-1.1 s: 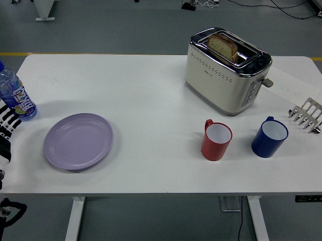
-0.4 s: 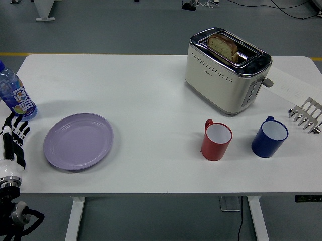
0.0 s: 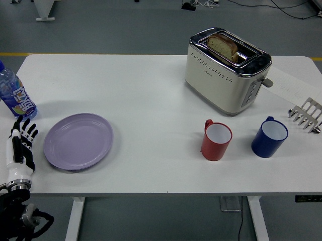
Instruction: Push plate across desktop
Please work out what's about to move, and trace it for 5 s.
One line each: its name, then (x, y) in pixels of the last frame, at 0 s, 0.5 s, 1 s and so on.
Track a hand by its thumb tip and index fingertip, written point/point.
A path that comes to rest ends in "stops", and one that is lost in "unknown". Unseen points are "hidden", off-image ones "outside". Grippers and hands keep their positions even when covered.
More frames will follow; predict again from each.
purple plate: (78, 142) (78, 142) (78, 142) (86, 140) (97, 140) (107, 140) (121, 143) (130, 148) (138, 152) (146, 155) (152, 158)
black and white robot hand: (17, 123)/(21, 116) (24, 123)/(28, 116) (31, 122)/(35, 115) (41, 119)/(46, 113) (52, 118)/(59, 111) (64, 115)/(71, 108) (80, 117)/(88, 109) (90, 120)/(99, 113) (99, 123)/(109, 115) (107, 123)/(118, 116) (114, 122)/(125, 116)

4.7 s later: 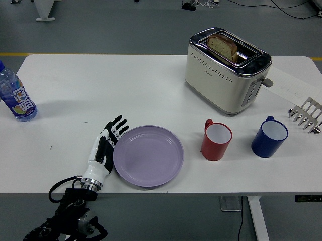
purple plate: (148, 156) (155, 159) stops
black and white robot hand: (111, 123)/(121, 116) (117, 122)/(128, 116) (117, 120)/(128, 114) (97, 113)/(109, 107) (79, 112)/(93, 107) (62, 109)/(78, 105) (48, 106)/(64, 104) (33, 102)/(50, 100) (21, 99)/(39, 97) (16, 100)/(34, 97) (16, 102)/(34, 100)

